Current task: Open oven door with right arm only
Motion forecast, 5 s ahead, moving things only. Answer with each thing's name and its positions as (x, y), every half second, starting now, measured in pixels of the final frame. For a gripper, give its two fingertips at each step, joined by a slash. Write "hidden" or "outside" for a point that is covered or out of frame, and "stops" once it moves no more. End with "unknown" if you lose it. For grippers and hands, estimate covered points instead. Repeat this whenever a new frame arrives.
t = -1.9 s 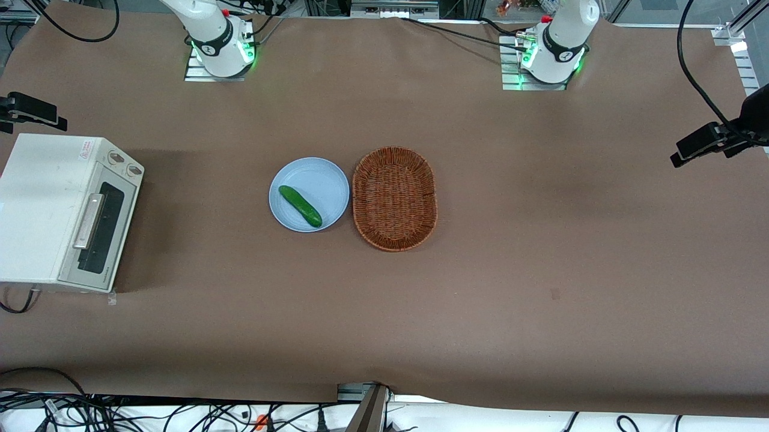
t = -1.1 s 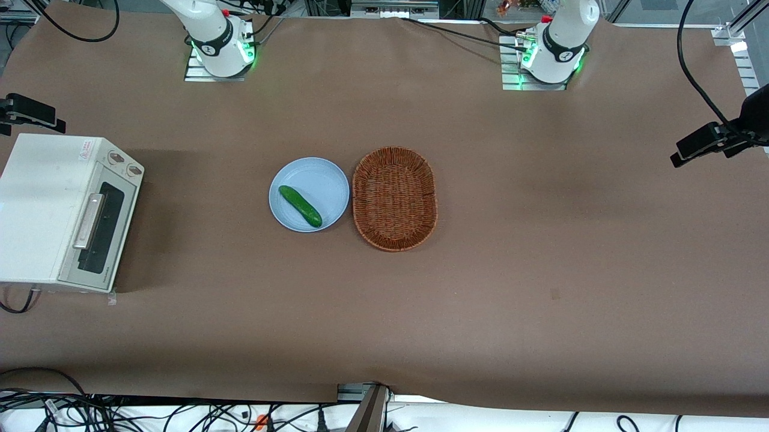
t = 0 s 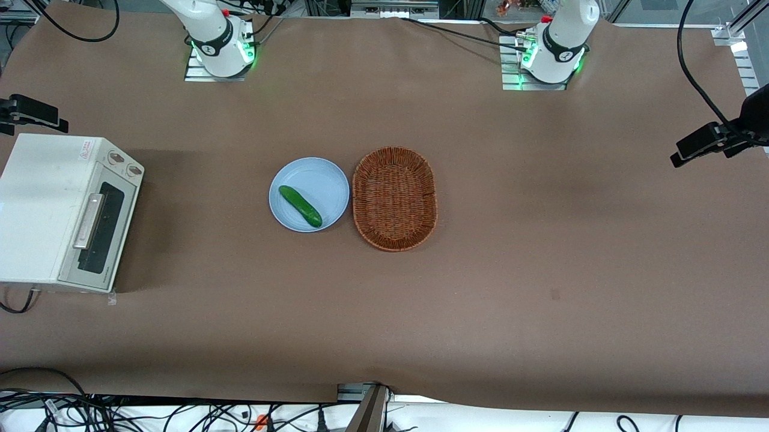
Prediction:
gripper: (17, 131)/(66, 128) (54, 142)/(97, 138) (93, 164)/(116, 163) (124, 183)/(128, 183) (120, 199)/(120, 199) (99, 204)/(99, 204) (95, 207)/(95, 207) (89, 210)/(89, 209) (84, 210)/(85, 210) (86, 210)/(86, 210) (94, 211)/(94, 211)

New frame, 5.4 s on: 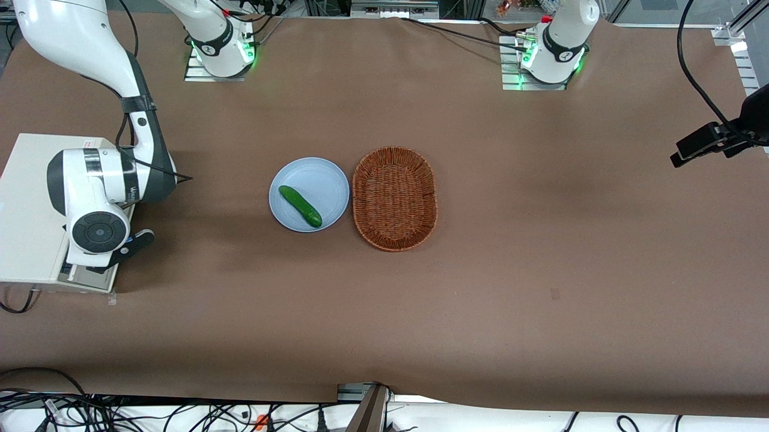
toaster oven door: (102, 227) (106, 227) (123, 227) (133, 231) (144, 234) (149, 237) stops
gripper: (98, 212)/(98, 212) (106, 214)/(106, 214) (135, 221)/(136, 221) (170, 231)/(170, 231) (184, 237)/(185, 237) (186, 236)/(186, 236) (186, 226)/(187, 226) (189, 224)/(190, 224) (157, 230)/(175, 230) (111, 204)/(151, 200) (60, 148)/(104, 141)

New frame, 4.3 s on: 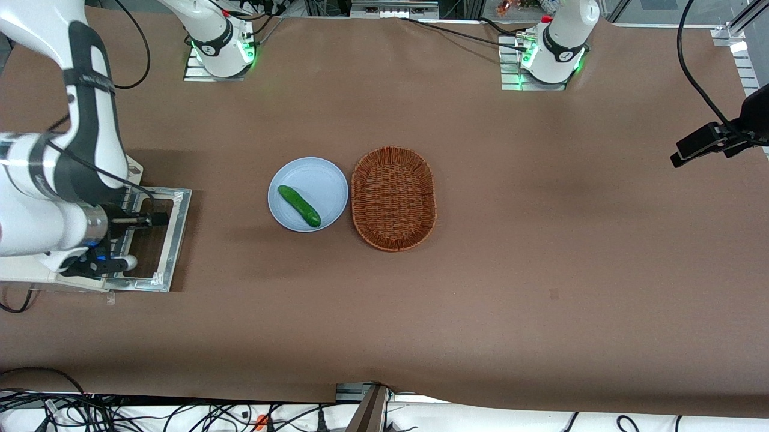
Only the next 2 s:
gripper: (132, 222)/(165, 219) (85, 170)/(127, 164) (35, 131)/(80, 123) (22, 116)/(70, 111) (7, 124)/(58, 119)

